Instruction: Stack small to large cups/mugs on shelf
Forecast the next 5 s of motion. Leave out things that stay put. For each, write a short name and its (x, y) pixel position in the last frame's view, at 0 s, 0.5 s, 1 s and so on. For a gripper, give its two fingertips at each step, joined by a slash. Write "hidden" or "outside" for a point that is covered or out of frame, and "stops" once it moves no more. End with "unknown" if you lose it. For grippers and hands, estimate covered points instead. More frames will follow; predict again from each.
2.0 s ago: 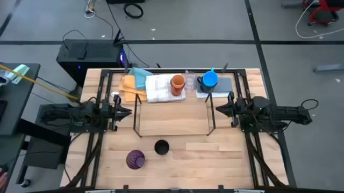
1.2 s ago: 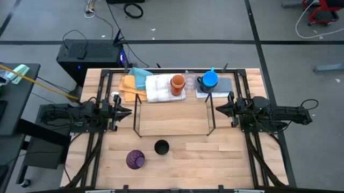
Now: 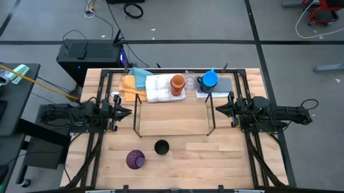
robot's right gripper: (216, 108)/(215, 108) (216, 108)/(215, 108) (216, 108)/(215, 108) (216, 108)/(215, 108) (216, 108)/(215, 108) (216, 108)/(215, 108) (216, 108)/(215, 108) (216, 108)/(216, 108) (216, 108)/(216, 107) (223, 100)/(223, 99) (235, 84)/(235, 83)

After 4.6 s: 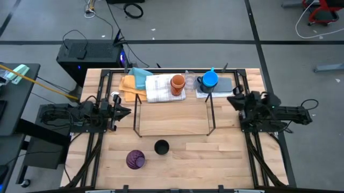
robot's left gripper: (131, 110)/(131, 112) (129, 108)/(128, 110) (121, 101)/(120, 103) (99, 84)/(98, 86) (117, 79)/(117, 81) (130, 76)/(130, 78) (132, 76)/(132, 79) (132, 77)/(132, 79) (132, 78)/(132, 81) (133, 83)/(133, 86) (129, 101)/(128, 104)
robot's right gripper: (228, 97)/(227, 96) (231, 82)/(230, 80) (214, 67)/(214, 66) (203, 63)/(203, 62) (191, 71)/(191, 70) (190, 74)/(190, 73) (187, 74)/(187, 74) (177, 98)/(177, 97) (162, 110)/(162, 109) (154, 118)/(153, 118) (154, 117)/(154, 116)

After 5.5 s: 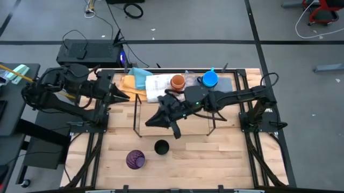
robot's left gripper: (130, 98)/(130, 101) (131, 97)/(130, 99) (128, 97)/(127, 99) (115, 91)/(115, 93) (107, 92)/(106, 94) (105, 95)/(105, 97) stops
robot's right gripper: (146, 126)/(146, 125) (141, 147)/(141, 147) (125, 149)/(124, 148) (125, 151)/(125, 150) (130, 152)/(130, 146) (139, 154)/(138, 146) (139, 153)/(140, 146) (138, 156)/(139, 149) (137, 159)/(138, 152) (135, 156)/(136, 152) (136, 156)/(136, 156)

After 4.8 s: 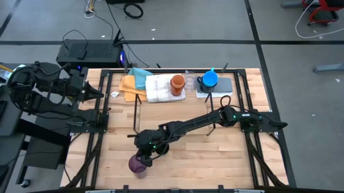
purple plastic cup: (138, 166) (138, 166) (135, 160) (147, 120) (150, 107) (151, 100) stops
robot's right gripper: (136, 157)/(136, 155) (136, 155)/(136, 155) (134, 145)/(134, 145) (150, 107)/(150, 106) (153, 92)/(153, 92) stops

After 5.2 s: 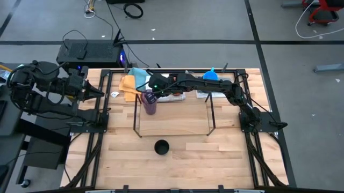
purple plastic cup: (149, 102) (149, 101) (148, 100) (148, 106) (147, 102) (151, 101) (156, 100) (160, 98) (160, 100) stops
robot's right gripper: (154, 91)/(154, 91) (153, 92)/(154, 91) (151, 92)/(153, 91) (151, 103)/(153, 102) (151, 99)/(151, 99) (156, 98)/(156, 98) (158, 92)/(159, 92) (165, 94)/(165, 94) (168, 97)/(168, 97) (165, 99)/(167, 98) (163, 100)/(165, 98)

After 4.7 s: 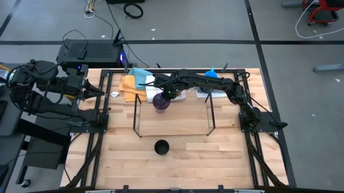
robot's right gripper: (165, 99)/(166, 98) (162, 100)/(165, 98) (161, 100)/(164, 98) (157, 98)/(160, 97) (157, 98)/(161, 96) (157, 98)/(162, 95) (155, 96)/(161, 93) (164, 102)/(167, 97) (167, 105)/(169, 98) (168, 109)/(169, 102) (162, 106)/(164, 100)

